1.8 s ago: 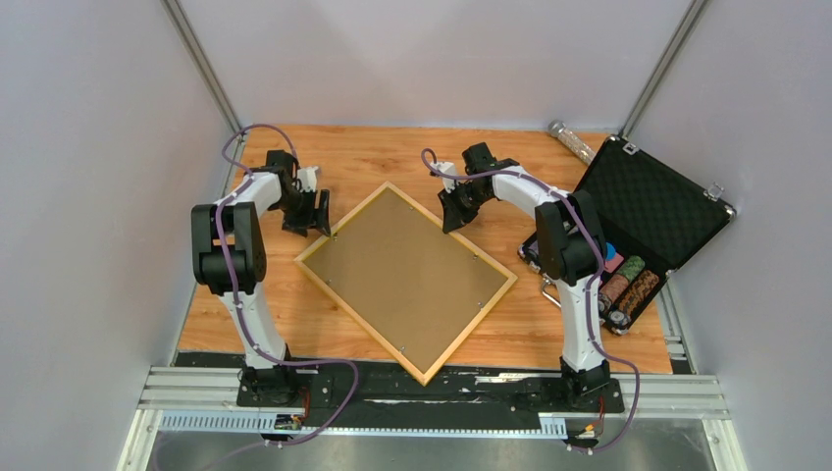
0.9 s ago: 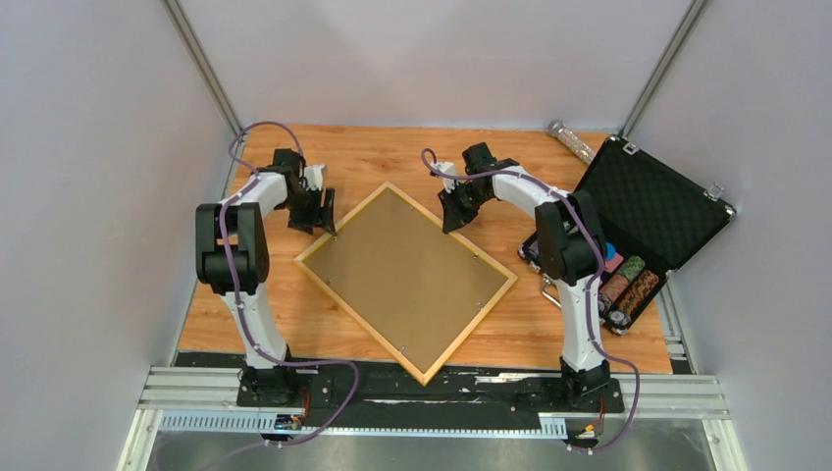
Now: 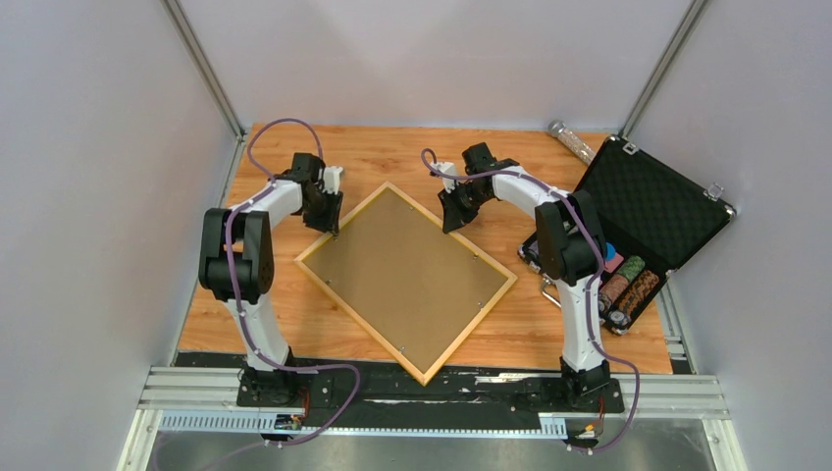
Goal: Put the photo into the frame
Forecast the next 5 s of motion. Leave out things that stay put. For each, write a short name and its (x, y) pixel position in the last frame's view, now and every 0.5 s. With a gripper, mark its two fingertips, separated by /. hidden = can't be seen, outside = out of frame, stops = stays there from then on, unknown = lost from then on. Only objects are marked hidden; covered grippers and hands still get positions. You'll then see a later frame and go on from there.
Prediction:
robot's left gripper: (327, 231)/(336, 233) (328, 231)/(335, 232) (329, 230)/(335, 232) (330, 230)/(335, 233) (324, 233)/(333, 238) (315, 236)/(331, 243) (304, 242)/(325, 248) (307, 240)/(327, 245) (312, 240)/(330, 244) (320, 240)/(329, 243) (324, 241)/(328, 243)

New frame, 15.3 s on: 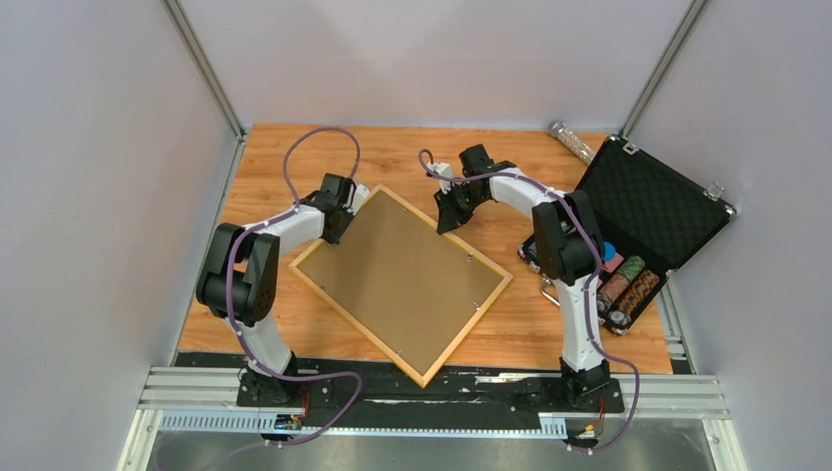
yellow wooden picture frame: (402, 280) (402, 280) (402, 280) (396, 273) (394, 265) (401, 261) stops
robot's left gripper: (325, 234)/(328, 236) (325, 234)/(327, 235) (325, 235)/(327, 236) (315, 240)/(318, 241) (310, 254)/(313, 255) (313, 278)/(317, 280) (309, 265)/(322, 270) (311, 241)/(326, 246) stops
robot's right gripper: (443, 232)/(444, 231) (444, 234)/(447, 231) (444, 233)/(447, 231) (432, 221)/(434, 219) (420, 208)/(422, 205) (419, 204)/(428, 189) (443, 192)/(463, 178) (476, 232)/(498, 223) (481, 240)/(499, 233) (484, 245)/(497, 239) (488, 241)/(494, 238)

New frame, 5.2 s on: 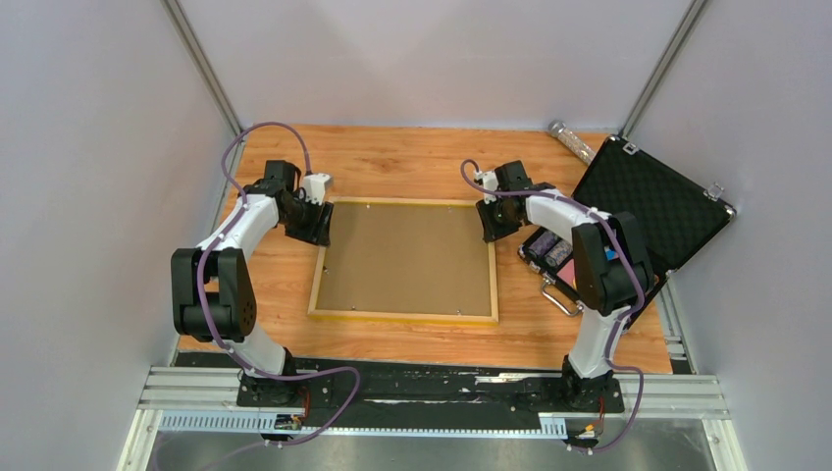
yellow wooden picture frame: (406, 260) (406, 260) (406, 260) (407, 259) (408, 258) (410, 255) (413, 244) (414, 239) stops
robot's left gripper: (313, 240)/(329, 245) (320, 244)/(341, 260) (363, 279)/(369, 308) (381, 300)/(382, 324) (381, 306)/(382, 321) (384, 312)/(384, 312) (394, 297)/(394, 297) (397, 293)/(397, 293) (397, 287)/(397, 287) stops
robot's right gripper: (487, 240)/(493, 237) (480, 238)/(496, 231) (480, 240)/(496, 230) (486, 241)/(502, 231) (488, 238)/(504, 227) (489, 239)/(505, 226) (494, 269)/(507, 251) (483, 317)/(489, 293) (479, 303)/(484, 279) (479, 296)/(482, 274) (480, 291)/(483, 271)

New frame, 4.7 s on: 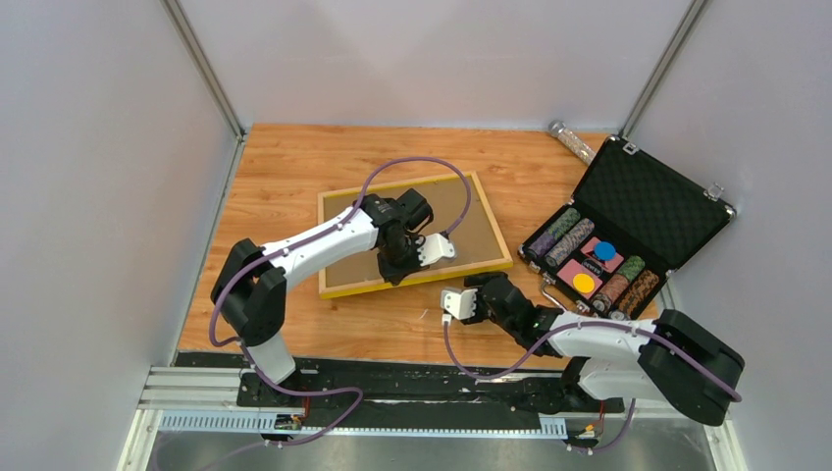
yellow wooden picture frame: (412, 235) (412, 235) (412, 240) (413, 241) (414, 241) (415, 242) (416, 241) (403, 232) (400, 218) (418, 193) (435, 168)
robot's left gripper: (397, 283)/(397, 283) (398, 284)/(398, 284) (397, 289)/(397, 289) (397, 290)/(397, 290) (398, 289)/(398, 289) (399, 290)/(399, 290) (399, 273)/(403, 299) (365, 181)/(384, 220) (312, 154)/(344, 189) (278, 141)/(316, 170) (281, 154)/(318, 180)
robot's right gripper: (479, 292)/(482, 272) (481, 291)/(483, 272) (476, 277)/(483, 257) (475, 289)/(484, 261) (470, 288)/(477, 260) (466, 280)/(469, 263) (471, 273)/(471, 265) (454, 246)/(456, 237) (442, 231)/(444, 223) (440, 191)/(444, 185) (469, 151)/(474, 149)

